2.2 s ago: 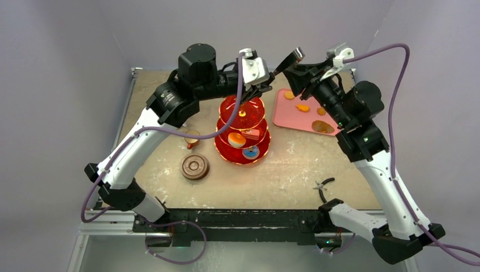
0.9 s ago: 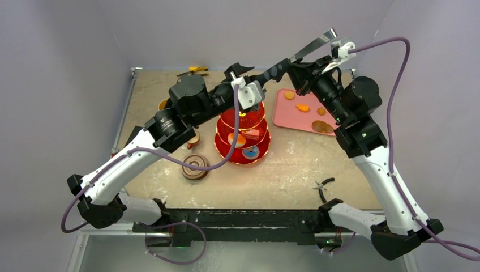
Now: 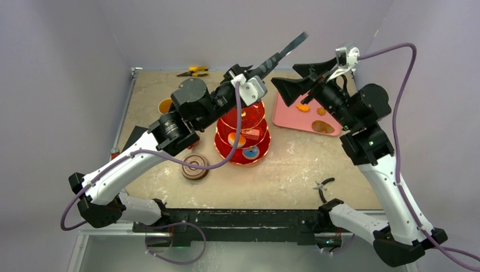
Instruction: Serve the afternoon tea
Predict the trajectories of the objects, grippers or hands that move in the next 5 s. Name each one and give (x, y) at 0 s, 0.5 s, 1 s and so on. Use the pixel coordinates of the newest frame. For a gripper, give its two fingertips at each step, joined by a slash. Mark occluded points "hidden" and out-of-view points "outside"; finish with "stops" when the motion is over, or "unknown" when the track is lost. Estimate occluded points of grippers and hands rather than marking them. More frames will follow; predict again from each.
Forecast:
metal tongs with black tips: (279, 57) (251, 84) (266, 76) (270, 75) (271, 75) (270, 76) (285, 63) (293, 57) (295, 56) (294, 55) (292, 60)
robot's left gripper: (255, 67)/(264, 80) (257, 68)/(265, 82) (280, 54)/(287, 71) (286, 56)/(291, 73) (286, 57)/(292, 74) (286, 58)/(292, 75) (265, 66)/(277, 100) (258, 67)/(272, 92) (266, 70)/(273, 83) (267, 70)/(270, 75) (268, 71)/(276, 85)
robot's right gripper: (274, 77)/(294, 64) (266, 89)/(280, 82) (271, 102)/(280, 98) (266, 91)/(264, 95) (264, 83)/(260, 88) (261, 74)/(259, 77) (289, 48)/(289, 48) (305, 42)/(305, 42) (305, 40)/(305, 40) (301, 41)/(301, 41) (293, 44)/(294, 44)

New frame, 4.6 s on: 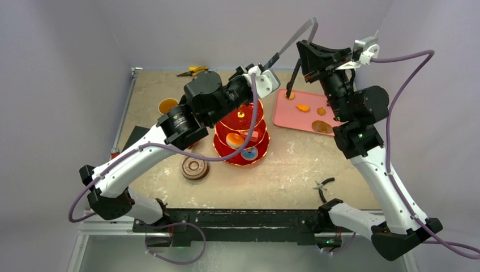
metal tongs with black tips: (294, 55) (292, 60) (295, 62) (294, 62) (293, 64) (293, 65) (293, 64) (293, 62) (295, 60) (298, 60) (300, 69)
robot's left gripper: (266, 69)/(269, 74) (270, 72)/(281, 93) (269, 84)/(278, 103) (268, 84)/(275, 95) (269, 82)/(273, 89) (268, 80)/(272, 88) (266, 78)/(270, 86) (267, 78)/(271, 86) (265, 76)/(270, 84) (265, 74)/(270, 82) (259, 64)/(276, 93)
robot's right gripper: (298, 41)/(301, 40) (291, 46)/(291, 46) (299, 49)/(299, 49) (297, 48)/(297, 48) (292, 50)/(297, 46) (274, 70)/(296, 55) (278, 79)/(299, 61) (265, 76)/(283, 58) (265, 70)/(283, 54) (266, 68)/(280, 58) (271, 73)/(287, 67)

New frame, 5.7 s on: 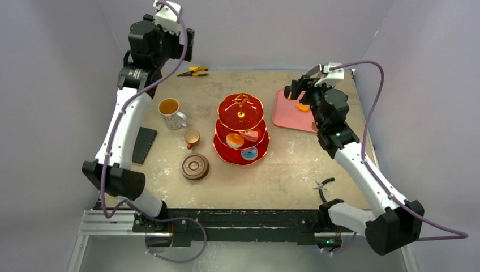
metal tongs with black tips: (303, 81) (313, 84) (322, 87) (332, 90) (331, 92) (329, 93) (323, 91) (308, 83) (292, 76) (275, 77) (266, 83)
orange flower-shaped cookie: hidden hidden hidden (321, 111) (321, 111) (320, 111) (312, 108) (295, 100) (279, 92) (262, 95) (255, 103)
robot's left gripper: (166, 33)/(193, 42) (160, 55)/(184, 60) (165, 59)/(188, 64) (166, 58)/(189, 63) (166, 58)/(189, 62) (166, 58)/(189, 62) (166, 59)/(189, 63) (167, 58)/(189, 63) (168, 61)/(190, 65) stops
robot's right gripper: (294, 80)/(312, 81) (316, 87)/(332, 92) (324, 96)/(339, 102) (325, 91)/(338, 97) (324, 92)/(336, 97) (323, 95)/(333, 99) (324, 95)/(332, 99) (319, 79)/(328, 82) (280, 73)/(289, 73) (261, 79)/(271, 77) (255, 84)/(265, 82)

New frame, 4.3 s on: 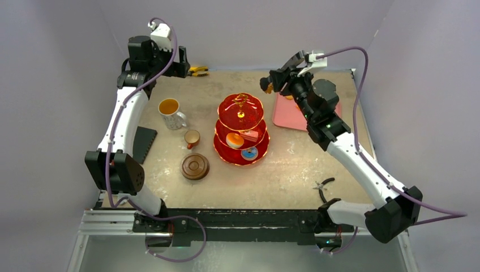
metal tongs with black tips: (283, 71) (266, 83) (265, 83) (267, 82) (286, 74) (325, 78) (341, 84) stops
orange flower-shaped cookie: (269, 88) (256, 102) (252, 105) stops
robot's right gripper: (271, 71)/(281, 70) (256, 84)/(265, 82) (255, 86)/(264, 83) (253, 87)/(265, 84) (277, 69)/(289, 69) (323, 73)/(333, 77) (333, 84)/(342, 89) (340, 81)/(350, 87) (338, 84)/(348, 90) stops

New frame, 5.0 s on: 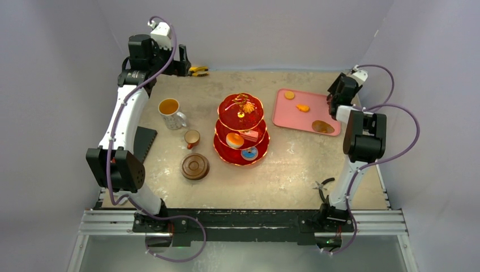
metal tongs with black tips: (342, 85) (341, 87) (340, 86) (339, 80) (337, 95) (339, 97) (340, 98) (334, 90) (316, 75) (282, 78) (269, 90)
brown star cookie: (331, 103) (330, 105) (329, 109) (327, 114) (327, 114) (327, 114) (329, 114) (324, 105) (303, 88) (265, 94) (252, 111)
robot's right gripper: (337, 85)/(346, 91) (337, 89)/(345, 94) (337, 85)/(343, 89) (328, 82)/(333, 85) (329, 96)/(337, 101) (334, 100)/(344, 106) (335, 99)/(343, 104) (337, 98)/(342, 101) (306, 68)/(313, 69) (263, 83)/(269, 82) (254, 93)/(262, 92)

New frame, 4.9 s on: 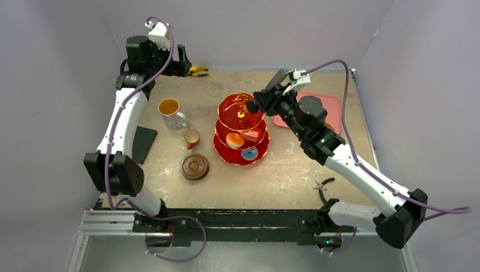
metal tongs with black tips: (268, 90) (274, 89) (288, 85) (310, 81) (313, 84) (315, 87) (313, 87) (311, 88) (310, 88) (311, 88) (317, 86)
brown star cookie: (252, 110) (250, 116) (248, 121) stops
robot's right gripper: (255, 92)/(261, 91) (255, 93)/(265, 91) (276, 84)/(287, 84) (305, 86)/(314, 88) (307, 96)/(318, 100) (308, 88)/(320, 91) (305, 90)/(316, 93) (303, 88)/(315, 91) (305, 89)/(316, 92) (307, 89)/(312, 90) (312, 84)/(317, 85)

